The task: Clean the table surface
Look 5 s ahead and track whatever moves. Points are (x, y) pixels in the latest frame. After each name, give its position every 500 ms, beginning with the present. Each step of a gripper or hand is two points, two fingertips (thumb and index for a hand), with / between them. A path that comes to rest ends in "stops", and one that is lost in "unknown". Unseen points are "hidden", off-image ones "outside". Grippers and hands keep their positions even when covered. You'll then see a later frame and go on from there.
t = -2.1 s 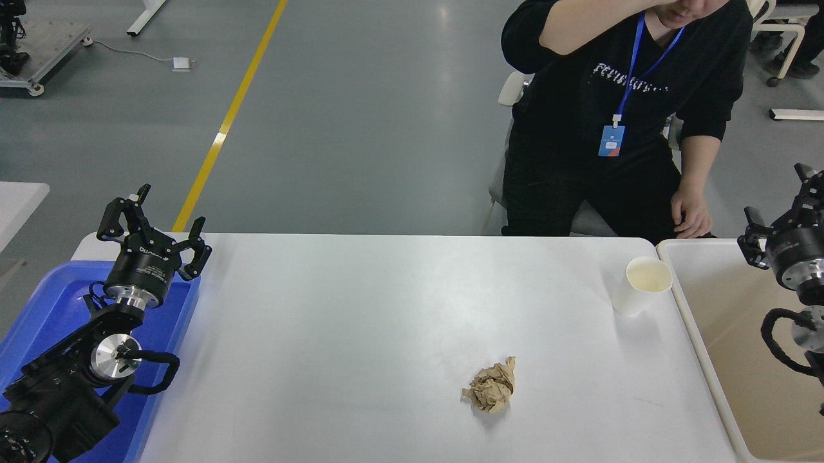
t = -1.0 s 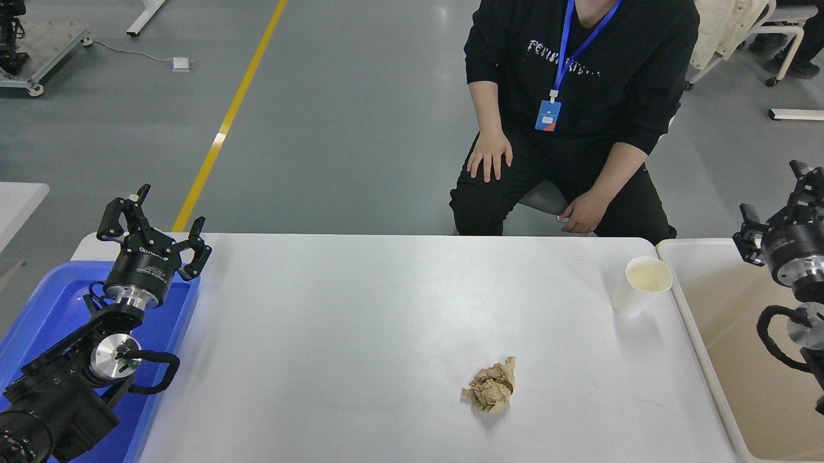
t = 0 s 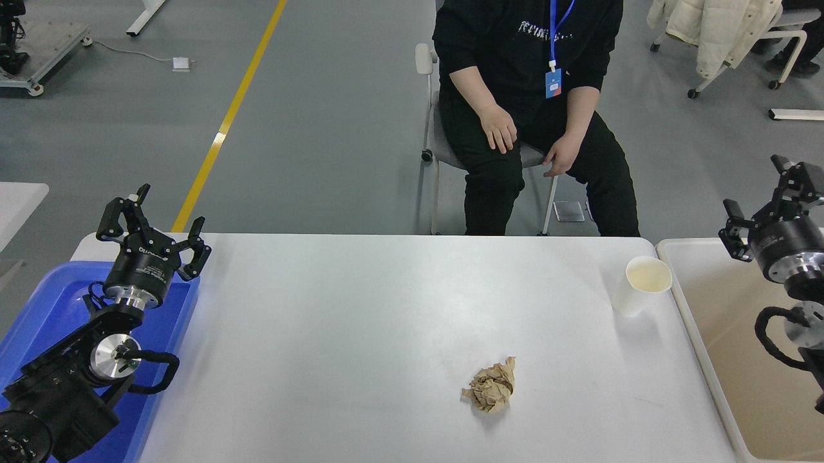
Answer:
white paper cup: (641, 286) (641, 286) (641, 286) (641, 286) (641, 286) (641, 286) (641, 288) (642, 271) (658, 197) (732, 120) hidden
left hand: (515, 136)/(510, 149) (506, 130)/(497, 140) (512, 113)/(506, 123) (519, 88)/(515, 97) (521, 78)/(517, 85) (529, 72)/(525, 80) (545, 71)/(541, 78) (562, 65)/(557, 73) (558, 48)/(553, 56) (576, 51)/(571, 59) (602, 73)/(596, 81)
right hand: (547, 159)/(546, 175) (522, 133)/(527, 139) (514, 125)/(518, 133) (511, 119)/(512, 128) (514, 109)/(512, 118) (514, 98)/(516, 106) (532, 95)/(535, 103) (558, 96)/(559, 105) (560, 97)/(563, 105) (592, 112)/(594, 121) (626, 136)/(628, 147)
robot's right gripper: (776, 156)/(732, 197) (734, 122)/(721, 170) (673, 210)/(712, 229) (649, 254)/(693, 257) (635, 276)/(675, 277) (636, 279)/(656, 280) (649, 288)/(649, 288) (650, 278)/(650, 278) (669, 189)/(669, 189) (743, 97)/(743, 97) outside

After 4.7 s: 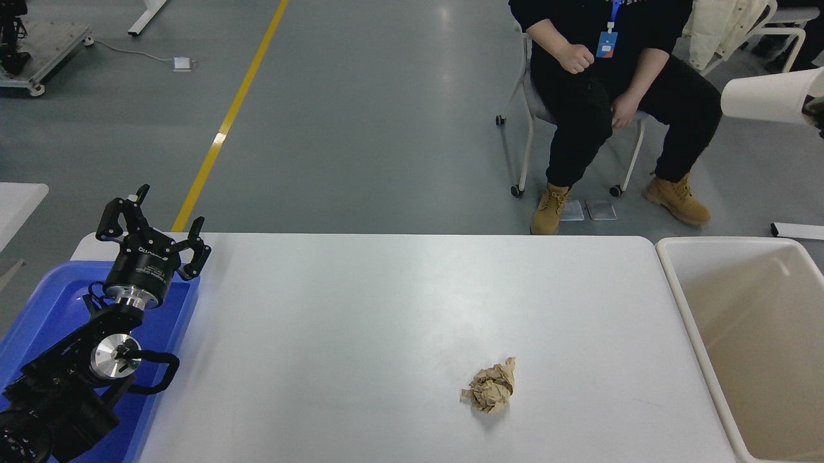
white paper cup: (772, 98) hidden (819, 313) (792, 348) (752, 378) hidden hidden hidden hidden hidden hidden
left hand: (592, 58)/(587, 66) (609, 83)/(602, 92) (627, 117)/(620, 125) (627, 137)/(619, 144) (627, 136)/(619, 143) (626, 139)/(618, 144) outside outside outside outside outside
right hand: (612, 118)/(614, 129) (635, 149)/(637, 159) (653, 168)/(653, 179) (688, 149)/(692, 164) (693, 141)/(697, 158) (690, 140)/(693, 156) outside outside outside outside outside
robot's right gripper: (808, 98)/(808, 98) outside outside (813, 360)/(813, 360) (793, 339)/outside (812, 277)/outside (822, 114)/(791, 169) outside/(754, 61) (755, 121)/(691, 158) (710, 190)/(658, 222) (713, 175)/(661, 208)

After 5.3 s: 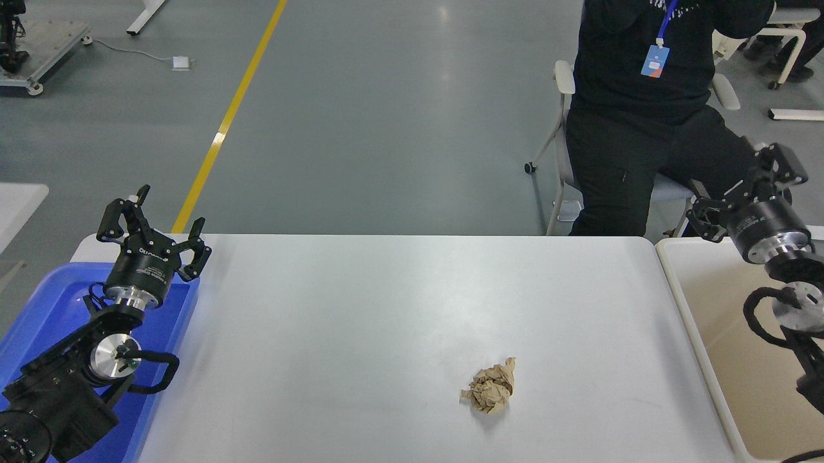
crumpled brown paper: (491, 387) (491, 387) (491, 387) (491, 387) (491, 387) (491, 387) (491, 387) (496, 387) (506, 388) (501, 378) (460, 293)
robot's right gripper: (749, 134)/(699, 175) (673, 80)/(657, 133) (497, 159)/(531, 178) (441, 310)/(478, 286) (470, 385)/(498, 348) (469, 401)/(497, 365) (470, 404)/(499, 370) (476, 405)/(504, 375) (491, 399)/(502, 387) (497, 393)/(497, 393) (437, 295)/(437, 295)

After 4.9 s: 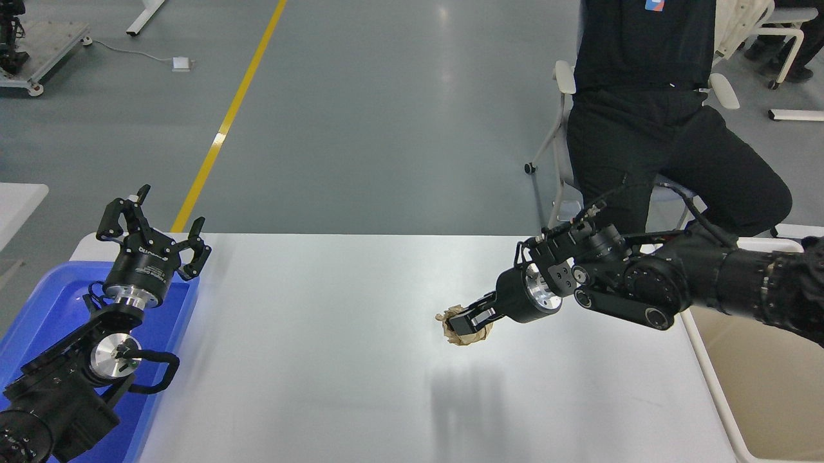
crumpled brown paper: (465, 324) (441, 165) (625, 78) hidden hidden hidden (787, 315) (788, 320) hidden hidden hidden
left hand: outside outside outside (552, 141)/(548, 149) (538, 149)/(533, 157) (533, 142)/(528, 149) (542, 147)/(535, 154) (538, 147)/(532, 154) (537, 147)/(530, 154) (537, 147)/(530, 154) (570, 151)/(564, 161)
robot's right gripper: (449, 323)/(449, 323) (421, 150)/(421, 150) (601, 18)/(601, 18) outside outside outside (798, 307)/(798, 307) (790, 297)/(805, 333) (792, 293)/(812, 341) outside outside/(781, 107)

